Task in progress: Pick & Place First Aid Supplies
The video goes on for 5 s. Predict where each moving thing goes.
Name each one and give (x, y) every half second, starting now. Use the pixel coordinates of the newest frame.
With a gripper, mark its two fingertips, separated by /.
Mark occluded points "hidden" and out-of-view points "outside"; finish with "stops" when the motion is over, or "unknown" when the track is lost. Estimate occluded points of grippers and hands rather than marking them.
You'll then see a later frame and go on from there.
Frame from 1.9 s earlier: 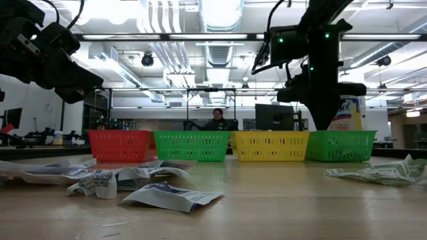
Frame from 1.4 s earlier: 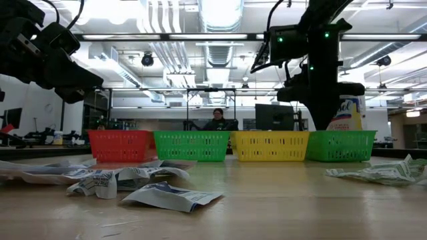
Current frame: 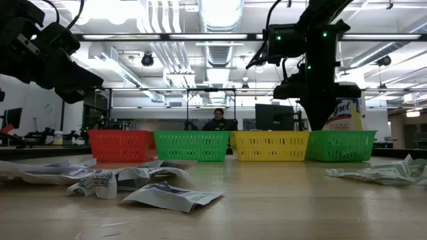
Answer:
robot's right gripper: (314, 134)/(314, 134) (315, 134)/(315, 134) (314, 133)/(321, 132) (305, 101)/(312, 102) (272, 56)/(275, 61) (231, 20)/(232, 29) (221, 68)/(219, 72) (195, 113)/(190, 113) (186, 135)/(176, 132) (184, 159)/(174, 153) (190, 169)/(179, 162)

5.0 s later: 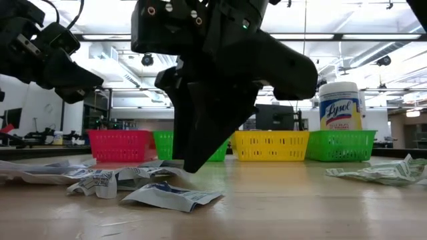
flat white bandage packet: (167, 165) (159, 163) (157, 164) (157, 164) (157, 164) (157, 164) (157, 164) (157, 164) (157, 168) (158, 169) (164, 168)
curled white gauze packet: (160, 175) (158, 175) (158, 175) (158, 175) (158, 175) (158, 175) (158, 175) (158, 175) (168, 179) stops
robot's right gripper: (190, 169)/(179, 162) (179, 166)/(171, 159) (173, 162)/(169, 158) (174, 159)/(169, 154) (147, 130)/(144, 127) (147, 139)/(143, 138) (153, 156)/(149, 154) (153, 161)/(150, 158) (159, 173)/(156, 171) (158, 172)/(157, 171) (170, 174)/(170, 174)

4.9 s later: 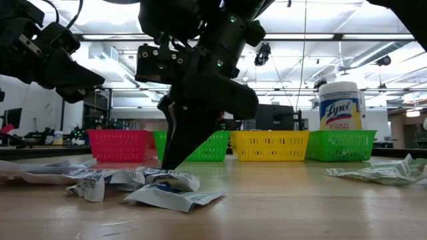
flat white bandage packet: (161, 169) (175, 161) (237, 153) (299, 144) (348, 130) (371, 101) (353, 96) (328, 102) (336, 129) hidden hidden
robot's right gripper: (168, 174)/(168, 174) (182, 156)/(182, 156) (222, 130)/(222, 130) (307, 128)/(307, 128) (351, 124)/(351, 124) (378, 94)/(378, 94) (364, 90)/(364, 90) (336, 100)/(336, 100) (343, 126)/(343, 126) (347, 135)/(347, 135) (342, 134)/(342, 134)

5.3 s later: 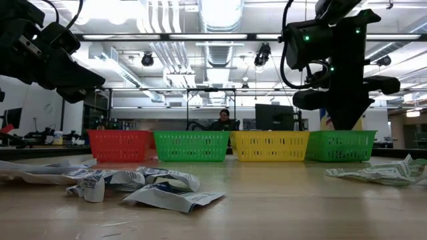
curled white gauze packet: (170, 180) (170, 180) (170, 180) (170, 180) (170, 180) (170, 180) (170, 180) (170, 180) (171, 182) (176, 182) (186, 180)
white and blue gauze packet: (173, 198) (173, 198) (173, 198) (173, 198) (173, 198) (173, 198) (173, 198) (174, 198) (174, 199) (183, 196) (197, 193)
crumpled white printed packet: (97, 185) (97, 185) (97, 185) (97, 185) (97, 185) (97, 185) (97, 185) (98, 184) (101, 184) (110, 183) (123, 182)
creased white printed packet: (134, 178) (134, 178) (134, 178) (134, 178) (134, 178) (134, 178) (134, 178) (134, 178) (135, 177) (139, 175) (146, 172)
robot's right gripper: (339, 134)/(344, 133) (337, 127)/(345, 125) (293, 101)/(297, 101) (236, 39)/(238, 44) (225, 19)/(225, 27) (217, 61)/(216, 65) (191, 113)/(189, 116) (186, 146)/(184, 146) (192, 167)/(192, 164) (194, 186)/(193, 181) (201, 182)/(200, 179)

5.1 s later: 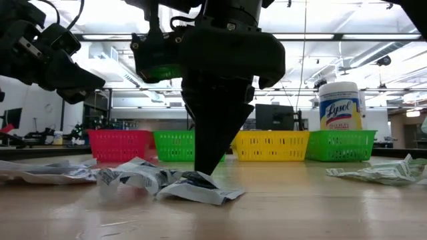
curled white gauze packet: (187, 180) (192, 179) (197, 178) (207, 169) (213, 149) (282, 138) (271, 121) (295, 95) (321, 80) (337, 87) (331, 100)
white and blue gauze packet: (199, 192) (203, 189) (206, 187) (216, 185) (223, 185) stops
creased white printed packet: (147, 171) (152, 171) (158, 170) (166, 171) stops
robot's right gripper: (205, 183)/(204, 180) (209, 184)/(208, 183) (212, 184)/(212, 184) (224, 171)/(224, 171) (225, 144)/(225, 144) (292, 131)/(292, 131) (281, 113)/(281, 113) (286, 80)/(286, 80) (334, 76)/(334, 76) (352, 84)/(352, 84) (331, 99)/(331, 99)

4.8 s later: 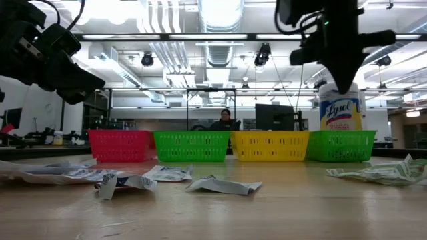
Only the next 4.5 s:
curled white gauze packet: (334, 95) (325, 107) (338, 133) hidden hidden hidden hidden hidden hidden hidden
robot's right gripper: (344, 93)/(344, 93) (330, 104)/(330, 104) (342, 132)/(342, 132) (348, 138)/(348, 138) (344, 138)/(348, 137) (335, 120)/(343, 118) (290, 85)/(295, 87) (261, 34)/(261, 40) (246, 57)/(244, 65) (241, 62)/(239, 76)

